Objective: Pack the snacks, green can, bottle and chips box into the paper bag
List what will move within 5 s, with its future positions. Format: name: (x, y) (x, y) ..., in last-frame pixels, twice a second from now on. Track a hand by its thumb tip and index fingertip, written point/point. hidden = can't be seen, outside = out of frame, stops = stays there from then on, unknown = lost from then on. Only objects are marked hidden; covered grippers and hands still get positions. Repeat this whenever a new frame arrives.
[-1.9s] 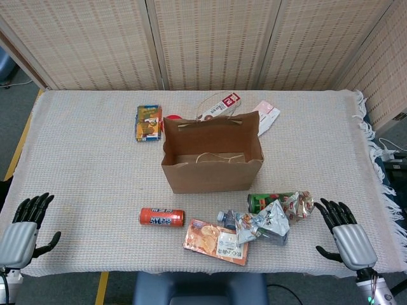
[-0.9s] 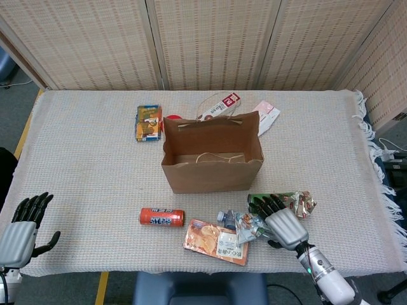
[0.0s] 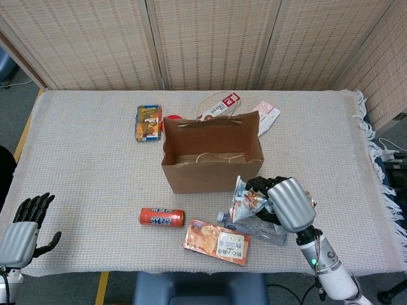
silver and blue snack bag: (251, 201) (233, 158) (213, 134) (218, 159) (226, 165) (226, 165) (226, 165) (226, 165) hidden (226, 165) hidden
gold and red foil snack bag: (293, 209) (293, 209) (293, 209) (293, 209) (293, 209) (293, 209) (292, 209) (292, 200) (285, 172) (264, 139) (245, 135)
green chips can: (278, 203) (278, 203) (278, 203) (278, 203) (278, 203) (278, 203) (278, 203) (278, 196) stops
right robot hand: (257, 214)/(246, 187) (242, 172)/(233, 143) (220, 145)/(214, 119) (217, 143)/(212, 96) (264, 158)/(265, 107) (310, 219)/(307, 175) (300, 221)/(294, 182) (293, 210)/(288, 182) (283, 182)/(288, 158) (261, 149)/(270, 123) (238, 143)/(245, 107)

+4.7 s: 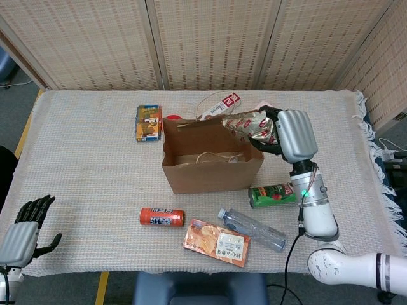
gold and red foil snack bag: (252, 127) (240, 140) (237, 147) (237, 147) (237, 147) (237, 147) (236, 144) (235, 145) (235, 146) hidden (232, 145)
green chips can: (280, 194) (280, 194) (280, 194) (280, 194) (280, 194) (280, 193) (281, 182) (270, 145) (233, 123) (198, 134) (200, 152)
right robot hand: (249, 139)/(258, 111) (231, 146)/(237, 104) (246, 138)/(256, 85) (300, 187)/(301, 137) (300, 206)/(291, 165) (278, 206)/(270, 177) (276, 193)/(274, 170) (263, 157)/(266, 131) (227, 137)/(231, 109) (201, 141)/(204, 107) (237, 149)/(244, 105)

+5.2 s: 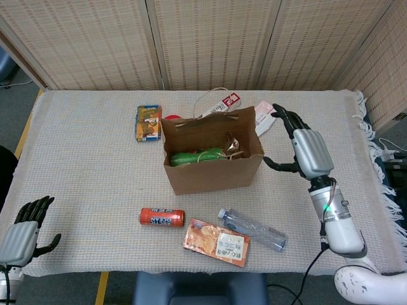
clear plastic bottle: (254, 229) (254, 229) (254, 229) (254, 229) (253, 230) (244, 212) (234, 174) (212, 126) (206, 114) (201, 129) (198, 153)
right robot hand: (264, 158)/(272, 114) (295, 215)/(296, 179) (268, 238)/(261, 193) (258, 250)/(248, 209) (255, 246)/(248, 216) (247, 227)/(244, 197) (235, 193)/(236, 156) (218, 149)/(217, 112) (216, 135)/(211, 100) (220, 144)/(212, 98) (233, 154)/(230, 103)

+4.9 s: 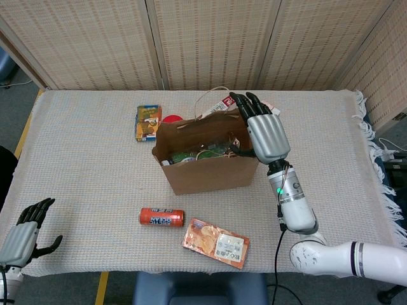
orange chips box: (216, 243) (216, 243) (216, 243) (216, 243) (216, 243) (216, 243) (219, 236) (223, 223) stops
right robot hand: (230, 146)/(230, 93) (243, 186)/(231, 143) (245, 238)/(220, 214) (237, 274)/(210, 261) (227, 287)/(200, 272) (224, 294)/(196, 277) (231, 280)/(210, 272) (246, 250)/(228, 240) (248, 256)/(222, 224) (242, 244)/(217, 210) (231, 240)/(209, 208)

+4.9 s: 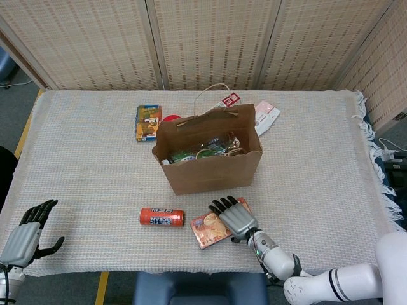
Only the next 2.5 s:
orange chips box: (223, 223) (217, 230) (201, 201) (201, 147) (207, 141) (210, 146)
right robot hand: (232, 240)/(209, 207) (227, 244)/(209, 211) (212, 219)/(196, 176) (209, 171)/(202, 121) (213, 164)/(208, 119) (216, 166)/(211, 125)

